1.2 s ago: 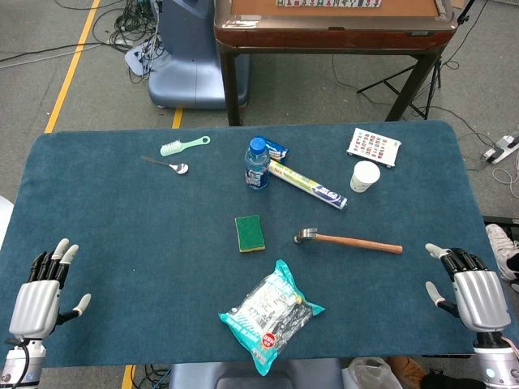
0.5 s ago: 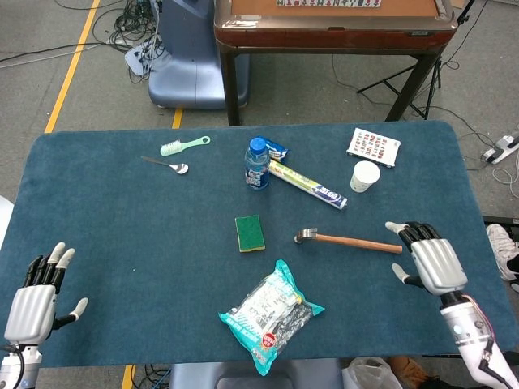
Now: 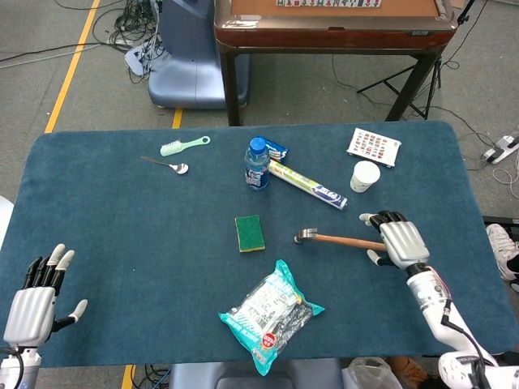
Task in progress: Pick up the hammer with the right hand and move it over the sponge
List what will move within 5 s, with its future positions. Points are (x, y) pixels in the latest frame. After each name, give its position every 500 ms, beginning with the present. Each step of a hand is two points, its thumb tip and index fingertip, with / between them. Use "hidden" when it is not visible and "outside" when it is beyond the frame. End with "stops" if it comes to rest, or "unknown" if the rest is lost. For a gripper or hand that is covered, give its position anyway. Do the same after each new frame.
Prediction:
wooden-handled hammer: (347, 241) (347, 241) (347, 241) (347, 241) (347, 242) (347, 242) (348, 240) (351, 238) (353, 233) (355, 228) (338, 224)
right robot hand: (369, 251)/(361, 216) (350, 248)/(342, 222) (335, 246)/(327, 226) (330, 247)/(323, 232) (330, 247)/(324, 235) (332, 246)/(327, 236) (333, 244)/(329, 235) (334, 242)/(329, 234) (335, 236)/(331, 228) (334, 230)/(329, 223) (316, 228)/(311, 220)

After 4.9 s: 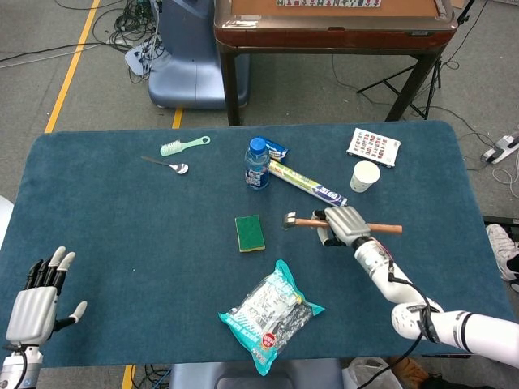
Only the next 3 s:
wooden-handled hammer: (341, 224) (315, 221) (304, 226) (303, 224) (308, 225) (321, 223) (341, 221)
left robot hand: (85, 303)/(73, 254) (79, 305)/(66, 255) (75, 307)/(61, 258) (75, 307)/(61, 259) (77, 308)/(63, 259) (79, 307)/(67, 258) (83, 307)/(71, 258)
right robot hand: (319, 229)/(315, 220) (294, 226)/(289, 220) (285, 230)/(279, 225) (284, 229)/(278, 222) (288, 230)/(283, 223) (301, 227)/(296, 219) (322, 225)/(316, 218)

